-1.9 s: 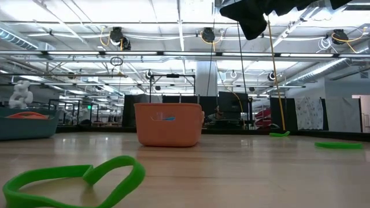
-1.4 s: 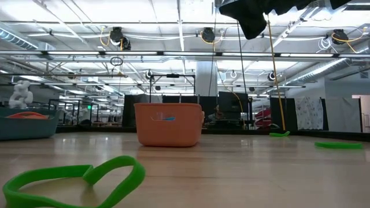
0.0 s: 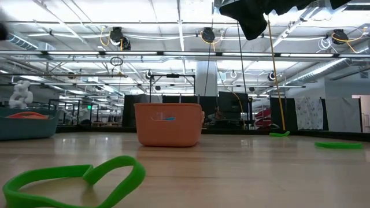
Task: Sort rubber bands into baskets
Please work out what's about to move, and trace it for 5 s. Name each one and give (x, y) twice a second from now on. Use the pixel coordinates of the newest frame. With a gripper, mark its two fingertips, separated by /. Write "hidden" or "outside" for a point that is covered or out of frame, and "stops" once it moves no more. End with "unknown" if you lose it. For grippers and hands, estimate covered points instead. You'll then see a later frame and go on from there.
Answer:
robot's left gripper: outside (100, 22)/(74, 1) (138, 107)/(89, 92) (137, 171)/(61, 176) (106, 188)/(65, 191) (74, 99)/(73, 99) outside outside outside outside outside
robot's right gripper: outside/(221, 11) outside/(221, 12) outside/(221, 12) (237, 3)/(227, 23) (237, 4)/(226, 23) stops

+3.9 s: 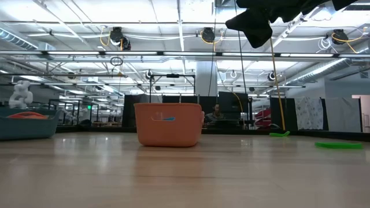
green rubber band: (279, 134) (279, 134) (279, 134) (279, 134) (279, 134) (279, 134) (279, 134) (279, 134) (279, 134) (257, 100) (235, 66)
robot's left gripper: outside outside outside outside (104, 34)/(99, 35) (154, 21)/(151, 18) (156, 11)/(153, 10) (158, 24)/(154, 23) (158, 39)/(155, 38) (158, 33)/(154, 31) (173, 32)/(168, 30)
robot's right gripper: (237, 6)/(227, 25) (237, 6)/(227, 25) (237, 6)/(227, 25) (237, 6)/(227, 25) (234, 9)/(225, 28) (245, 73)/(248, 77) (260, 104)/(268, 103) (265, 134)/(273, 133) (271, 137)/(273, 136) (263, 120)/(263, 120) (221, 67)/(221, 67)

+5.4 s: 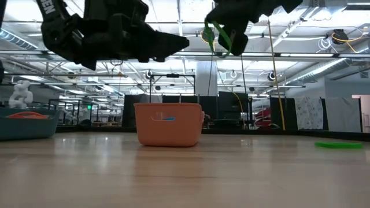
green rubber band: (217, 38) (209, 32) (210, 33) (208, 35) (196, 30) (149, 19) (55, 14) hidden hidden hidden hidden
robot's left gripper: (187, 42)/(184, 40) (202, 44)/(198, 41) (207, 41)/(204, 38) (208, 39)/(205, 37) (206, 40)/(206, 40) (174, 23)/(174, 23) (50, 23)/(50, 23) outside outside outside outside
robot's right gripper: (209, 23)/(209, 24) (204, 14)/(204, 14) (202, 14)/(202, 14) (201, 16)/(201, 16) (201, 16)/(200, 18) (217, 31)/(213, 45) (226, 37)/(219, 48) (230, 40)/(222, 50) (233, 43)/(226, 54) stops

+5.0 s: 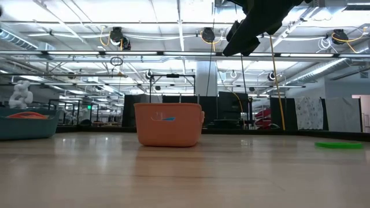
green rubber band: (339, 145) (339, 145) (339, 145) (339, 145) (339, 145) (340, 146) (299, 117) (243, 39) (243, 37) (241, 36) (238, 37)
robot's left gripper: outside (47, 56)/(34, 49) (144, 15)/(134, 9) (148, 6)/(140, 0) (145, 2)/outside (145, 2)/outside (154, 9)/(145, 3) (194, 3)/outside (230, 16)/(230, 18) (240, 29)/(240, 32) (240, 34)/(239, 37)
robot's right gripper: (233, 43)/(225, 54) (236, 46)/(229, 57) (305, 90)/(301, 96) (336, 109)/(326, 110) outside/(365, 152) outside (322, 113)/(322, 113) (262, 31)/(262, 32) (258, 22)/(258, 22) (258, 22)/(258, 22) (251, 24)/(251, 24)

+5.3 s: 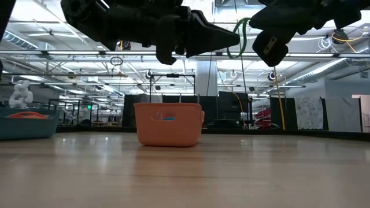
green rubber band: (238, 38) (234, 35) (183, 24) (69, 2) hidden hidden hidden hidden hidden hidden hidden
robot's left gripper: (239, 38)/(238, 40) (238, 39)/(238, 39) (210, 17)/(210, 17) outside outside outside outside outside (129, 11)/(117, 6) outside outside
robot's right gripper: (251, 24)/(251, 24) (255, 21)/(253, 24) (262, 20)/(250, 39) (266, 21)/(251, 39) (282, 24)/(263, 42) (286, 33)/(266, 50) (286, 34)/(267, 52) outside/(296, 28) outside outside outside

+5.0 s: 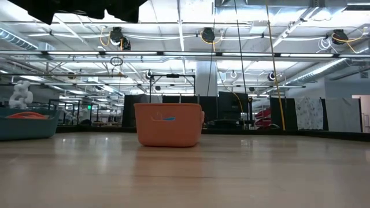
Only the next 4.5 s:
green rubber band: hidden hidden (357, 76) (250, 11) (242, 15) (239, 16) (237, 25) (209, 31) hidden hidden
robot's left gripper: outside outside outside (222, 9)/outside (237, 24)/(235, 10) (238, 20)/(237, 10) (238, 16)/(238, 16) (217, 21)/(217, 20) (21, 7)/(21, 7) outside
robot's right gripper: outside outside (360, 84)/(360, 84) (250, 3)/(250, 3) (238, 15)/(238, 15) (234, 18)/(234, 18) (236, 13)/(235, 17) outside/(240, 9) outside/(236, 8) (219, 44)/(219, 55)

